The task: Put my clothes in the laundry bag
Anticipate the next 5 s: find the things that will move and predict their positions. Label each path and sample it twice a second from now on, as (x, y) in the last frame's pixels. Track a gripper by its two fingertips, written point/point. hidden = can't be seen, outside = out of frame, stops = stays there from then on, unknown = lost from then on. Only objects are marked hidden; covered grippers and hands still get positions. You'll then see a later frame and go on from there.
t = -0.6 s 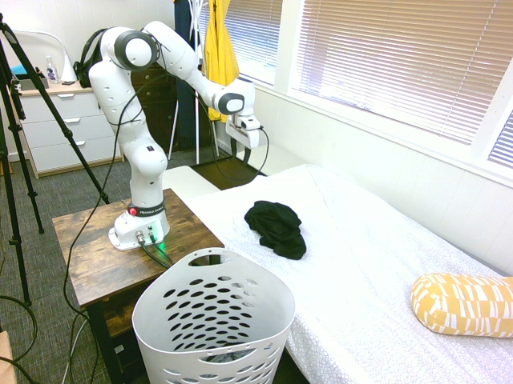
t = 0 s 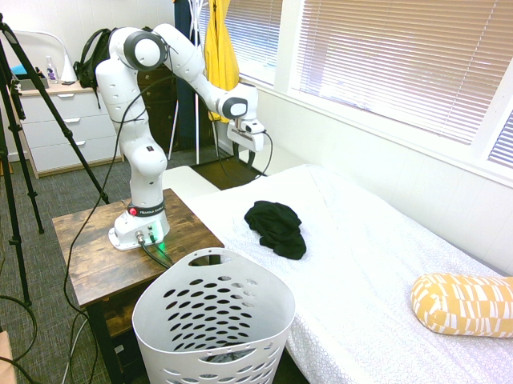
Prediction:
black garment: (277, 228) (277, 228) (277, 228) (277, 228) (277, 228) (277, 228) (277, 228) (277, 228) (277, 226) (277, 223) (279, 215)
gripper: (249, 166)/(238, 159) (264, 177)/(252, 171) (277, 193)/(264, 187) (279, 205)/(267, 198) (282, 213)/(270, 206) (280, 215)/(268, 208) (278, 214)/(270, 209) (277, 214)/(273, 211) (276, 212)/(276, 212) (276, 193)/(275, 193) (280, 172)/(280, 172)

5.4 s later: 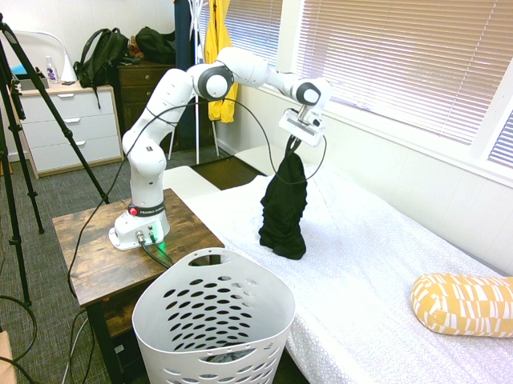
black garment: (284, 207) (287, 191) (287, 175) (275, 164) (252, 163) (264, 211) (268, 246) (249, 265) (203, 298) (212, 352) (213, 356)
gripper: (289, 155)/(289, 155) (298, 130)/(298, 130) (303, 102)/(302, 102) (292, 72)/(292, 72) (257, 40)/(257, 40) (282, 116)/(281, 116) (265, 155)/(265, 155) (235, 177)/(235, 177) (189, 217)/(189, 217) (183, 229)/(181, 227) (208, 237)/(199, 229)

